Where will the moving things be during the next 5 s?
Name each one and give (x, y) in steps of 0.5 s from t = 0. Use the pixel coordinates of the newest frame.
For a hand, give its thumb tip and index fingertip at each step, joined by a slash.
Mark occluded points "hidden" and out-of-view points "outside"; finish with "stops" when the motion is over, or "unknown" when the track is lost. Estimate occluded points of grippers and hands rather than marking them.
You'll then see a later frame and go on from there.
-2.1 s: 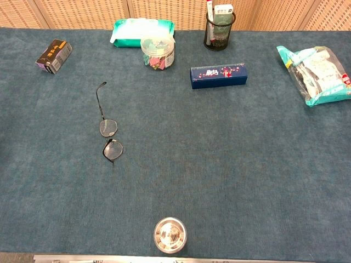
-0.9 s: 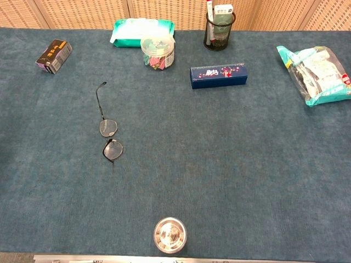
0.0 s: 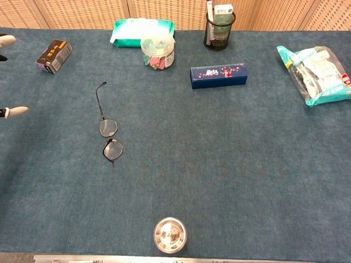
black wire-frame eyeglasses: (109, 130) (109, 130) (109, 130) (109, 130) (109, 130) (109, 130) (109, 130) (109, 130) (108, 130) (102, 122) (90, 112)
white five-fingered robot hand: (27, 109)/(15, 39) (59, 105)/(53, 39) (83, 106)/(83, 44) (106, 107)/(109, 50) (118, 106)/(122, 51) (124, 107)/(127, 53) (123, 107)/(127, 54) (122, 107)/(124, 56) (112, 104)/(114, 54) (98, 101)/(98, 50) (78, 97)/(73, 47)

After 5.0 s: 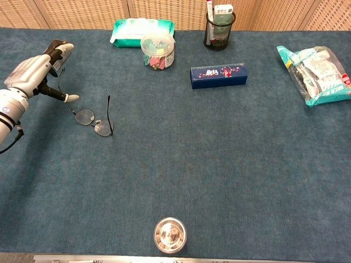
black wire-frame eyeglasses: (90, 112) (80, 108) (76, 108) (76, 108) (76, 108) (76, 108) (78, 109) (88, 112) (92, 113) stops
white five-fingered robot hand: (78, 97)/(73, 47) (61, 95)/(52, 43) (62, 92)/(52, 36) (65, 84)/(53, 21) (30, 79)/(12, 14) (21, 78)/(4, 15) (43, 74)/(25, 13) (60, 73)/(45, 10) (66, 73)/(52, 10) (65, 75)/(50, 9) (56, 74)/(40, 10)

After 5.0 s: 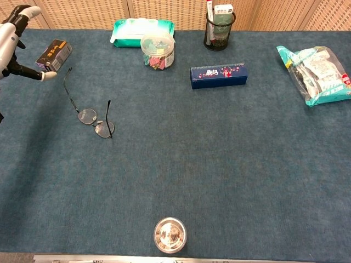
black wire-frame eyeglasses: (92, 113) (93, 113) (95, 117) (98, 122) (99, 125) (100, 127) (101, 129) stops
white five-fingered robot hand: (56, 74)/(40, 10) (64, 72)/(50, 9) (73, 73)/(60, 10) (78, 80)/(67, 15) (82, 88)/(74, 23) (88, 100)/(82, 37) (97, 111)/(94, 51) (110, 118)/(111, 61) (113, 125)/(115, 71) (116, 131)/(116, 78) (117, 134)/(118, 81)

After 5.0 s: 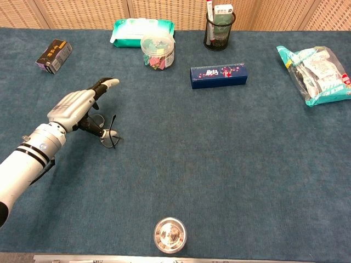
white five-fingered robot hand: (117, 134)/(118, 81) (99, 114)/(95, 55) (74, 98)/(62, 31) (72, 103)/(56, 31) (95, 117)/(86, 44) (116, 124)/(111, 53) (124, 124)/(120, 53) (128, 123)/(123, 51) (136, 125)/(132, 55) (135, 124)/(131, 58) (132, 123)/(128, 59)

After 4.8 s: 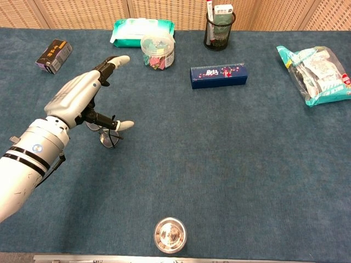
white five-fingered robot hand: (133, 123)/(129, 59) (130, 122)/(126, 60) (132, 121)/(129, 61) (130, 119)/(127, 60) (127, 117)/(124, 60) (124, 116)/(120, 61) (119, 116)/(115, 65) (118, 116)/(115, 66) stops

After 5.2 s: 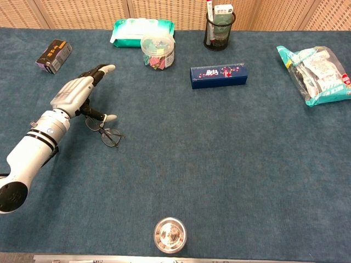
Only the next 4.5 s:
white five-fingered robot hand: (116, 117)/(115, 67) (115, 119)/(114, 70) (110, 106)/(107, 52) (96, 104)/(90, 52) (96, 108)/(89, 57) (99, 111)/(94, 62) (99, 111)/(94, 61) (98, 110)/(94, 57) (53, 106)/(50, 45) (0, 122)/(1, 62)

